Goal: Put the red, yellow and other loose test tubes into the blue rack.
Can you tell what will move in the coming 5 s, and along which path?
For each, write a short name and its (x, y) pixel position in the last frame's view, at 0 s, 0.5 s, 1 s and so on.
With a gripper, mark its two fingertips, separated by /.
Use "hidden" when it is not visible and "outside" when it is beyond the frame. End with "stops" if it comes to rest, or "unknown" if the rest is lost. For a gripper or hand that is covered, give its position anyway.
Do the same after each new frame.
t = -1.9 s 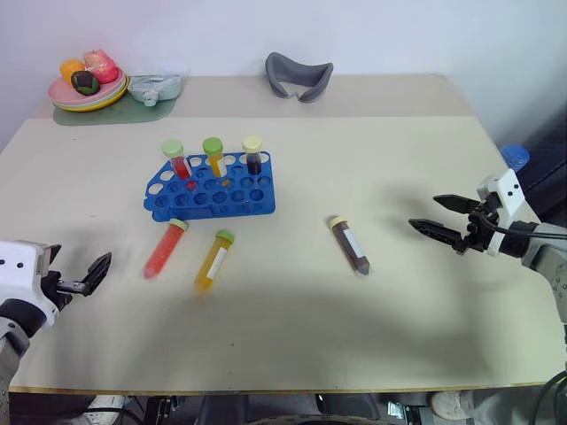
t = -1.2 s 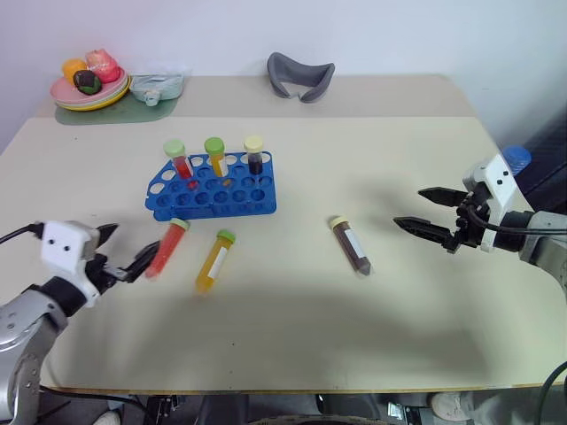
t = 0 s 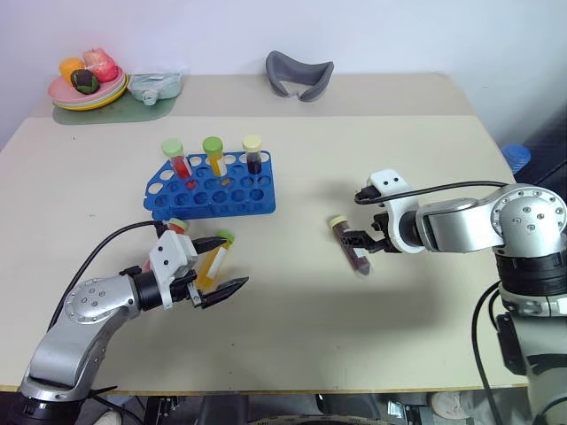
dark brown test tube with cream cap: (350, 245) (350, 245) (350, 245) (343, 236) (274, 172) (231, 168) (235, 167) (238, 167) (240, 169) (242, 175) (252, 181)
left gripper: (228, 239)/(249, 277) (233, 240)/(254, 278) (235, 239)/(257, 278) (234, 233)/(258, 269) (180, 227)/(212, 249) (148, 209)/(188, 223) (153, 205)/(193, 221) (158, 202)/(198, 219) (164, 202)/(204, 219) (170, 203)/(210, 220) (178, 205)/(217, 224)
right gripper: (341, 238)/(373, 225) (332, 239)/(367, 226) (334, 237)/(360, 227) (329, 229)/(348, 221) (257, 167)/(280, 151) (214, 160)/(236, 148) (218, 159)/(239, 147) (221, 158)/(242, 147) (223, 163)/(245, 152) (227, 168)/(249, 158) (228, 154)/(263, 131)

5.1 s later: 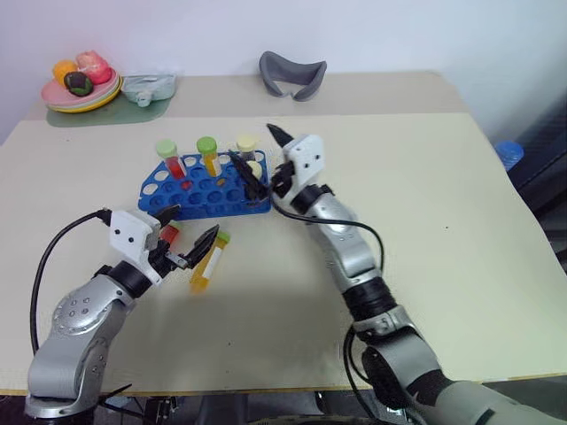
yellow test tube with green cap: (214, 261) (214, 261) (208, 260) (195, 255) (193, 254) (200, 256) (199, 251) (194, 238) (188, 171) (213, 165) (224, 163)
left gripper: (180, 205)/(219, 225) (174, 221)/(214, 234) (175, 237)/(214, 251) (180, 245)/(222, 261) (181, 237)/(222, 251) (193, 240)/(217, 248) (192, 233)/(213, 238) (188, 219)/(211, 222) (171, 151)/(198, 151) (197, 146)/(223, 145) (211, 145)/(236, 144)
right gripper: (229, 151)/(267, 124) (312, 264)/(321, 217) (303, 270)/(311, 223) (295, 274)/(303, 227) (293, 274)/(301, 227) (290, 274)/(299, 227) (287, 274)/(297, 227) (284, 271)/(295, 224) (276, 247)/(299, 216) (280, 238)/(307, 213) (279, 238)/(305, 212)

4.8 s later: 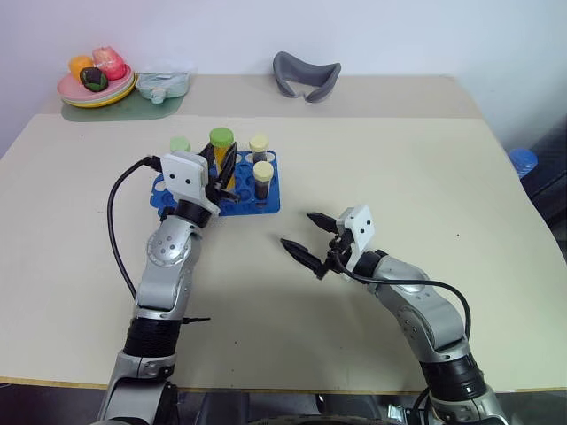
yellow test tube with green cap: (225, 161) (223, 165) (222, 176) (221, 184) (218, 184) stops
red test tube with pale green cap: hidden hidden (166, 249) (166, 249) (166, 249) (166, 249) (166, 249) (166, 249) (159, 247) (153, 259) (141, 190)
left gripper: (212, 143)/(237, 142) (209, 149)/(234, 148) (208, 159)/(232, 158) (205, 155)/(243, 166) (156, 175)/(198, 188) (119, 198)/(164, 212) (136, 215)/(177, 230) (148, 223)/(186, 240) (150, 226)/(177, 238) (151, 240)/(170, 249) (128, 174)/(155, 178)
right gripper: (280, 238)/(307, 213) (278, 238)/(304, 210) (276, 237)/(301, 207) (275, 237)/(299, 206) (277, 250)/(298, 215) (275, 269)/(290, 227) (270, 277)/(282, 232) (266, 280)/(277, 234) (265, 277)/(276, 232) (265, 279)/(276, 233) (267, 284)/(277, 238)

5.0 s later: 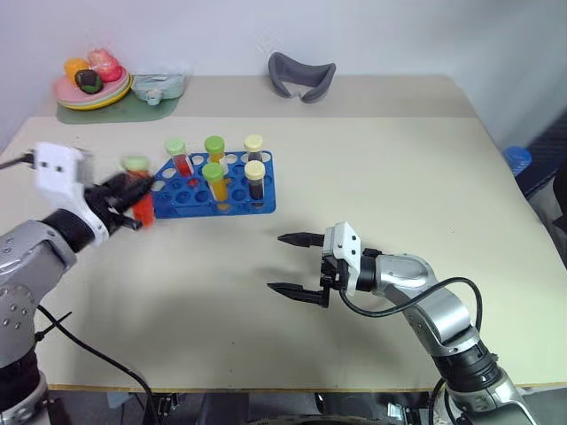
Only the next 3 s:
red test tube with pale green cap: (141, 190) (153, 172) (166, 168) (171, 174) (172, 179) (173, 184) (174, 185)
left gripper: (128, 174)/(155, 178) (136, 156)/(163, 155) (149, 154)/(174, 151) (154, 163)/(178, 159) (152, 164)/(182, 167) (128, 163)/(173, 170) (81, 220)/(130, 228)
right gripper: (267, 284)/(277, 238) (265, 279)/(279, 234) (265, 271)/(281, 229) (265, 270)/(281, 227) (265, 270)/(280, 227) (270, 261)/(287, 219) (336, 239)/(359, 206)

